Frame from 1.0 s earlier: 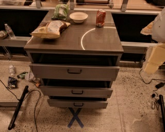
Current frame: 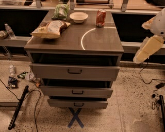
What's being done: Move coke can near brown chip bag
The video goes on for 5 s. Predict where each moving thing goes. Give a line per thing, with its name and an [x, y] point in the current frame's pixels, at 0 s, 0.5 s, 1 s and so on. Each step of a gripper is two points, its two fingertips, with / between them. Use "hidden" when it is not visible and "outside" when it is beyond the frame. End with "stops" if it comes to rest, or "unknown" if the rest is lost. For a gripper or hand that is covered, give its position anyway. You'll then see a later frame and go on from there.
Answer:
robot gripper with yellow fingers: [137, 62]/[135, 59] [128, 53]/[127, 50] [123, 46]/[122, 43] [114, 41]/[114, 39] [106, 33]/[106, 31] [101, 25]/[102, 23] [96, 20]/[99, 18] [96, 20]/[98, 18] [93, 21]/[96, 17] [90, 20]/[94, 16] [87, 19]/[92, 15]

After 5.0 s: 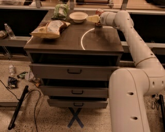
red coke can: [100, 18] [94, 18] [90, 17] [87, 17] [83, 17] [79, 19] [72, 24] [69, 26] [66, 27] [68, 27] [68, 27]
robot gripper with yellow fingers: [87, 19]/[92, 15] [88, 17]/[92, 15] [85, 16]/[88, 14] [82, 17]/[84, 14] [78, 17]/[81, 15] [74, 19]/[76, 16] [66, 24]/[69, 21] [63, 26]/[66, 23] [60, 27]/[64, 24] [63, 28]/[66, 24] [66, 29]/[69, 25]

